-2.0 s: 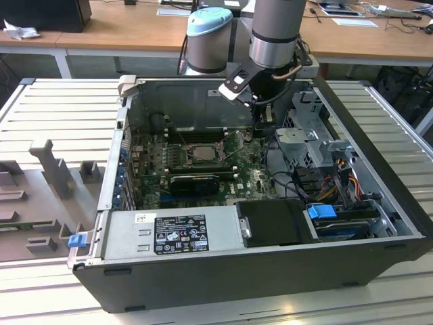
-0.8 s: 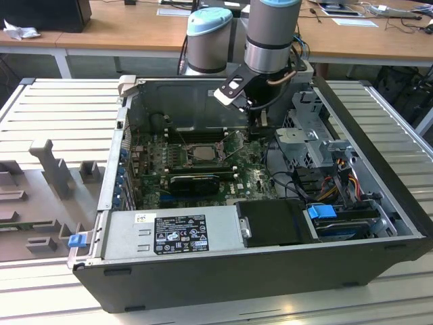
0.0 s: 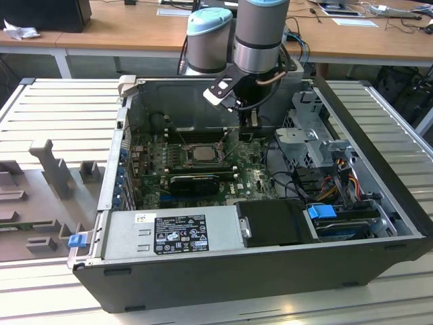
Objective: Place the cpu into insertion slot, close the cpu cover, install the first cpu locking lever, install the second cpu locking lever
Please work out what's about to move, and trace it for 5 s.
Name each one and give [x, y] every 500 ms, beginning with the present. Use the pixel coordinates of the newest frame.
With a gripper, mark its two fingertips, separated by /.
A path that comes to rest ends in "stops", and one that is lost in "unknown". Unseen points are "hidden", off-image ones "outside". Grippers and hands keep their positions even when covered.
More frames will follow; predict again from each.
gripper: [245, 147]/[245, 146] [243, 147]/[243, 147] [241, 147]/[241, 146] [241, 147]/[241, 146] [240, 147]/[240, 146] [239, 146]/[239, 146] [238, 146]/[238, 146] [237, 146]/[237, 146] [236, 147]/[236, 146] stops

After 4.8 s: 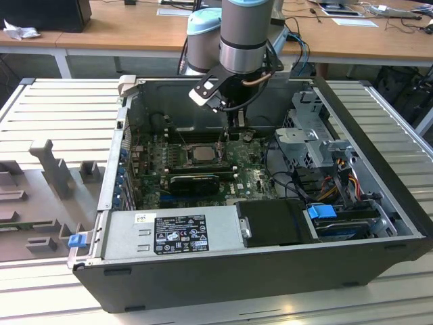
metal cpu cover: [223, 141] [222, 140] [222, 140] [221, 140] [220, 140] [219, 140] [210, 147] [204, 152] stops
cpu locking lever: [224, 149] [224, 149] [223, 148] [222, 148] [221, 148] [221, 148] [211, 154] [204, 159] stops
gripper: [234, 147]/[234, 146] [232, 147]/[232, 146] [232, 147]/[232, 147] [231, 147]/[231, 147] [229, 147]/[229, 147] [228, 147]/[228, 147] [227, 147]/[227, 147] [225, 147]/[225, 147] [219, 148]/[219, 148] [215, 152]/[215, 152] [210, 154]/[210, 154]

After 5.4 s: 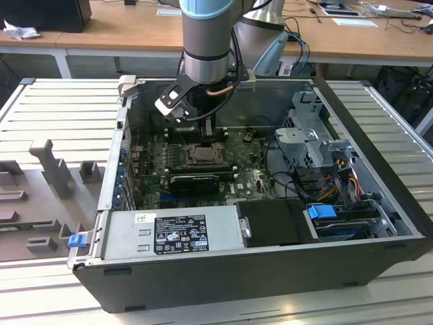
gripper: [207, 154]/[206, 154] [205, 154]/[205, 154] [205, 153]/[205, 153] [205, 152]/[205, 152] [205, 152]/[205, 152] [205, 152]/[205, 152] [205, 151]/[205, 151] [205, 148]/[205, 148] [205, 141]/[205, 141] [205, 135]/[205, 135] [205, 135]/[205, 134]

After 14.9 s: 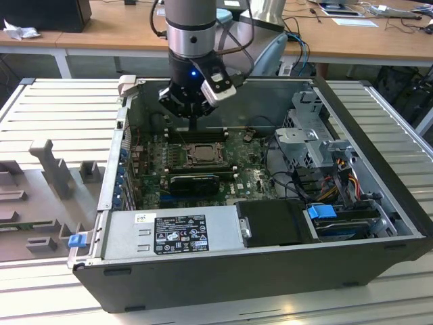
cpu locking lever: [180, 135] [180, 135] [180, 135] [180, 135] [180, 135] [181, 136] [188, 136] [194, 137] [200, 138] stops
gripper: [193, 138]/[193, 138] [180, 140]/[180, 140] [172, 142]/[171, 142] [169, 142]/[168, 142] [168, 140]/[168, 140] [168, 138]/[167, 138] [168, 137]/[168, 137] [178, 136]/[177, 136] [193, 135]/[193, 135] [203, 135]/[203, 135] [203, 134]/[203, 134]

